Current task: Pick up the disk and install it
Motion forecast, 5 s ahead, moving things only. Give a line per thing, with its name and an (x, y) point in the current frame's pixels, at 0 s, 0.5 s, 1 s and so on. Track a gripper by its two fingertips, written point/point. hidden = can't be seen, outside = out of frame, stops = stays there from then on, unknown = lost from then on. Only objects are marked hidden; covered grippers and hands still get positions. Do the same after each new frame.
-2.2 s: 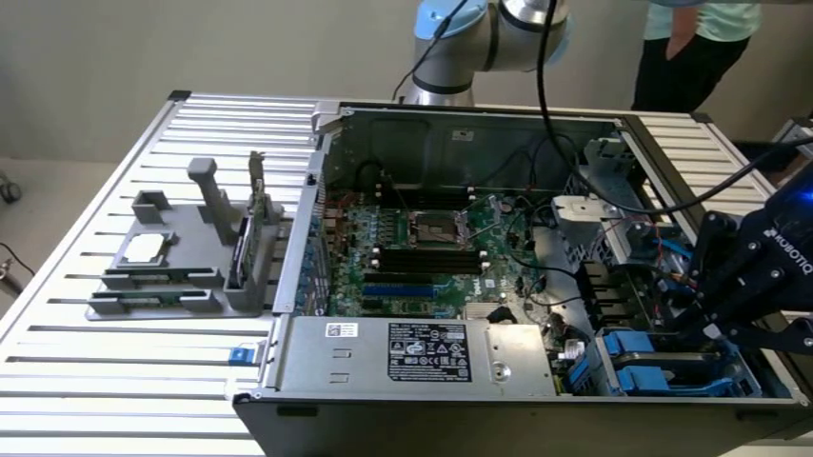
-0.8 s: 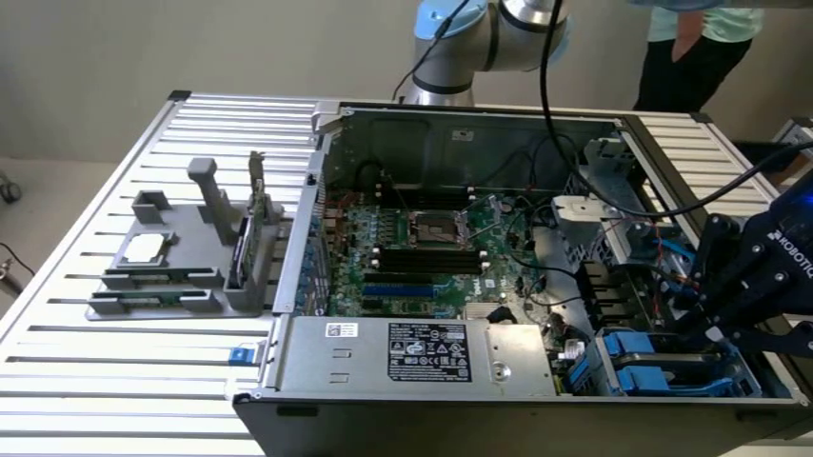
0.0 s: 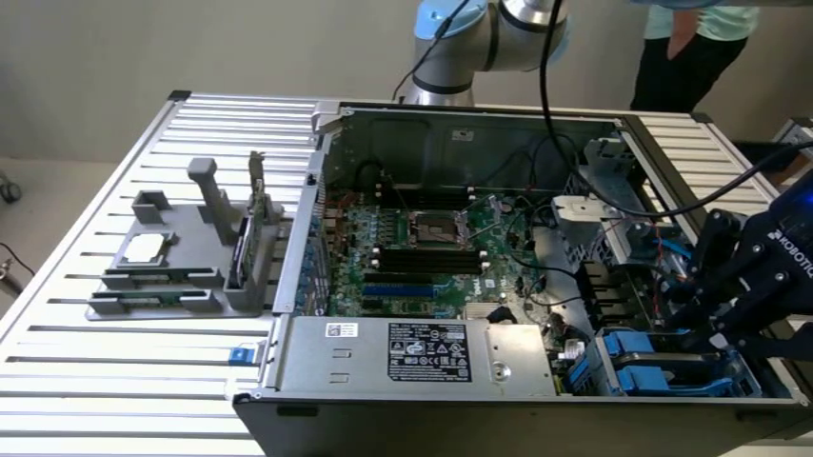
gripper: (686, 351)/(676, 330) (699, 341)/(687, 319) (711, 331)/(698, 308) (708, 328)/(694, 305) (694, 326)/(681, 303) (676, 326)/(664, 303) (676, 326)/(664, 303) (676, 326)/(664, 303) (676, 326)/(664, 303) (672, 318)/(660, 296) (665, 303)/(654, 281)

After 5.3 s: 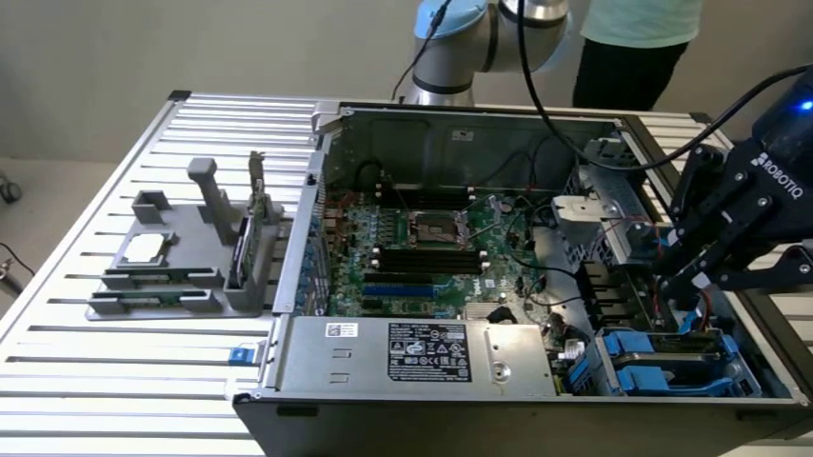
gripper: (671, 301)/(660, 280) (681, 301)/(669, 280) (682, 303)/(670, 282) (681, 306)/(670, 285) (681, 309)/(669, 288) (679, 310)/(668, 291) (675, 305)/(671, 298) (675, 307)/(671, 301) (674, 313)/(671, 306) (675, 320)/(671, 313) (675, 326)/(671, 319)

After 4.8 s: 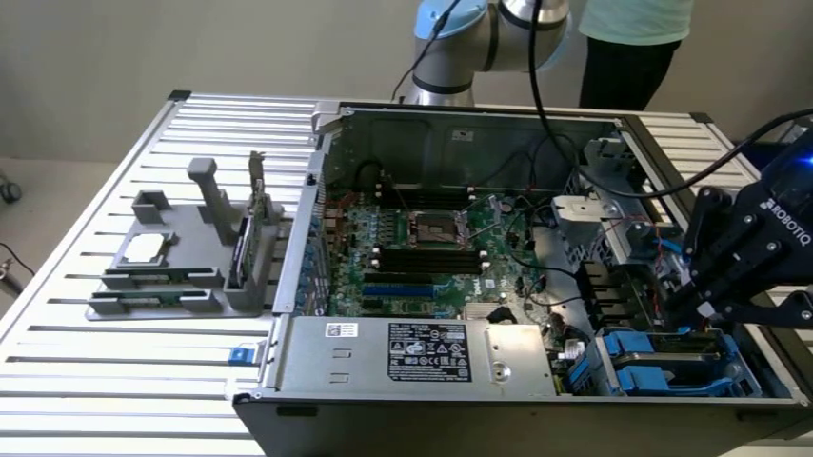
gripper: (675, 324)/(671, 317) (676, 328)/(672, 321) (676, 332)/(673, 325) (675, 332)/(672, 325) (675, 334)/(672, 326) (675, 335)/(671, 328) (674, 337)/(670, 330) stops

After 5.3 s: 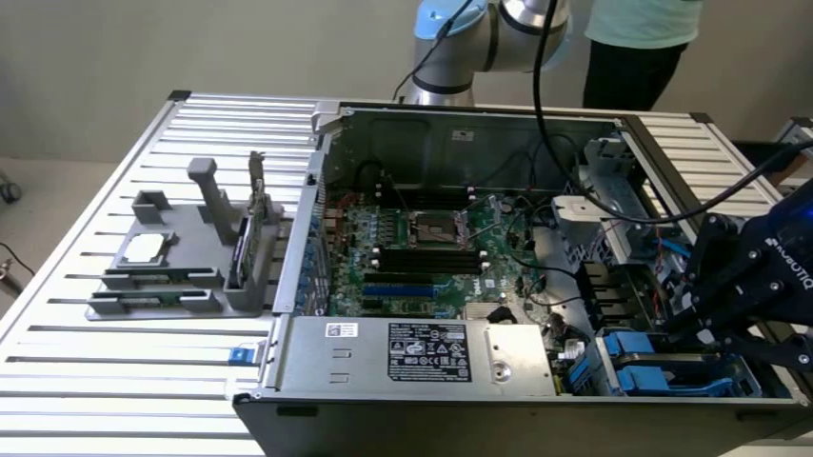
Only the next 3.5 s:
gripper: (674, 343)/(671, 336) (673, 344)/(670, 336) (676, 348)/(669, 332) (682, 342)/(675, 326) (679, 343)/(672, 326) (668, 341)/(660, 324) (656, 335)/(648, 317) (649, 334)/(642, 316)

